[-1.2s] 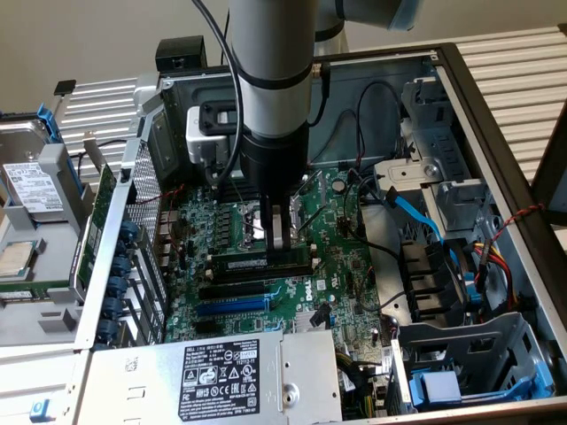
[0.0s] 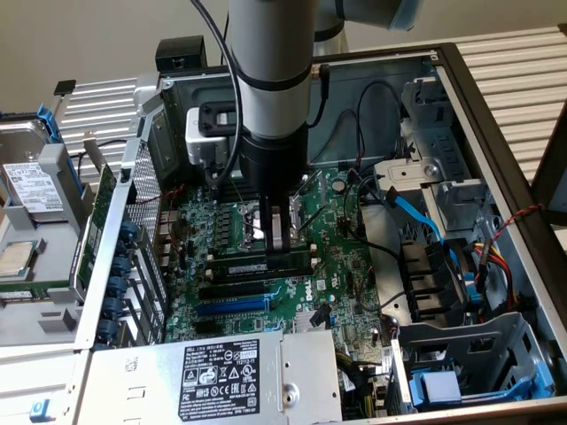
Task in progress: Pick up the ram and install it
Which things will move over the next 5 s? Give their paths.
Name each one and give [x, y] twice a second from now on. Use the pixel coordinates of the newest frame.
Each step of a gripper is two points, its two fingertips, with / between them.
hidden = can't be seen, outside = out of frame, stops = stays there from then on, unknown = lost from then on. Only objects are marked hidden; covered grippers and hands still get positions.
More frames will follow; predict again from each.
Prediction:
black two-finger gripper: [278, 268]/[277, 257] [275, 264]/[275, 256] [273, 261]/[273, 255] [271, 259]/[271, 254] [270, 257]/[270, 253] [268, 255]/[268, 253] [266, 256]/[266, 253] [264, 256]/[264, 254] stops

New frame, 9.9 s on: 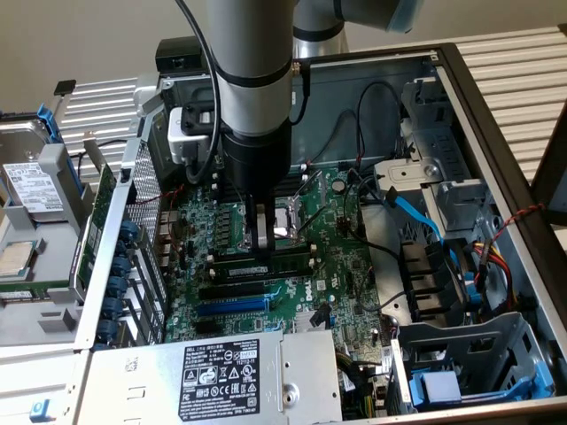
black two-finger gripper: [262, 262]/[262, 259] [262, 259]/[262, 256] [262, 256]/[262, 253] [262, 253]/[262, 250] [261, 250]/[261, 247] stops

